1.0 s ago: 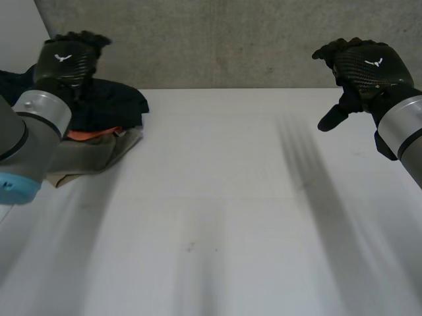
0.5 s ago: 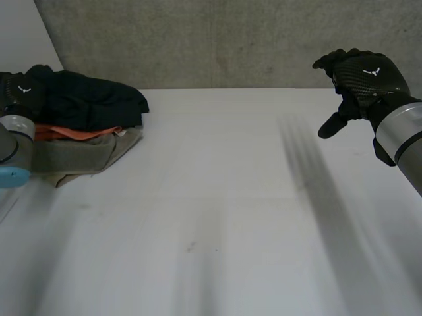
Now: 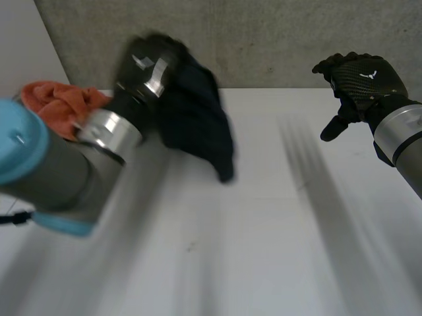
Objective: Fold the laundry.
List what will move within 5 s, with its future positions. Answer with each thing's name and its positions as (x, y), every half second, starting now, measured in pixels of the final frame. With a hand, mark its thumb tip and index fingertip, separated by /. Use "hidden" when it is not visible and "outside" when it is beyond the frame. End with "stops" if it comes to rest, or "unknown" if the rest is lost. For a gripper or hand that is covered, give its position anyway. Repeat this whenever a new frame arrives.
dark navy shorts: (189, 114) (243, 191) (243, 191) (247, 183) (242, 163) (216, 50) (214, 125) (218, 159) (219, 161) (217, 164) (216, 165)
left robot hand: (168, 89)/(183, 51) (189, 149)/(194, 68) (160, 154)/(167, 86) (168, 131)/(176, 79) (191, 135)/(200, 113) outside (173, 199)/(187, 158) (171, 198)/(184, 157) (164, 190)/(176, 150) (150, 209)/(153, 164) (138, 211)/(144, 178)
right robot hand: (323, 138)/(313, 71) (320, 172)/(294, 112) (270, 189)/(259, 159) (252, 116)/(234, 87) (259, 114)/(243, 84) outside (297, 183)/(274, 118) (296, 199)/(285, 143) (281, 204)/(277, 169) (289, 194)/(280, 163) (292, 188)/(282, 159)

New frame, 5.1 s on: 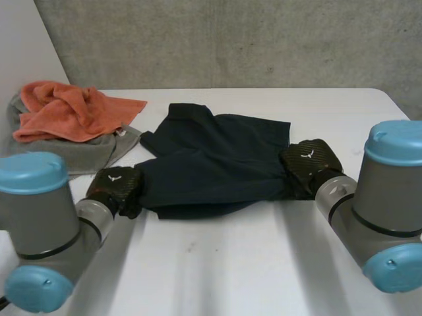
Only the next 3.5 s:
dark navy shorts: (216, 165) (228, 212) (235, 178) (241, 170) (240, 167) (265, 167) (267, 169) (256, 171)
left robot hand: (136, 211)/(143, 180) (110, 272)/(129, 237) (156, 127)/(166, 104) (181, 117)/(193, 76) (175, 138)/(187, 93) (165, 147)/(178, 93) (183, 142)/(197, 81) (216, 137)/(231, 71)
right robot hand: (292, 188)/(282, 158) (317, 238)/(306, 221) (310, 155)/(299, 140) (312, 140)/(299, 109) (313, 180)/(304, 153) (313, 166)/(303, 141) (279, 144)/(267, 107) (300, 135)/(291, 75)

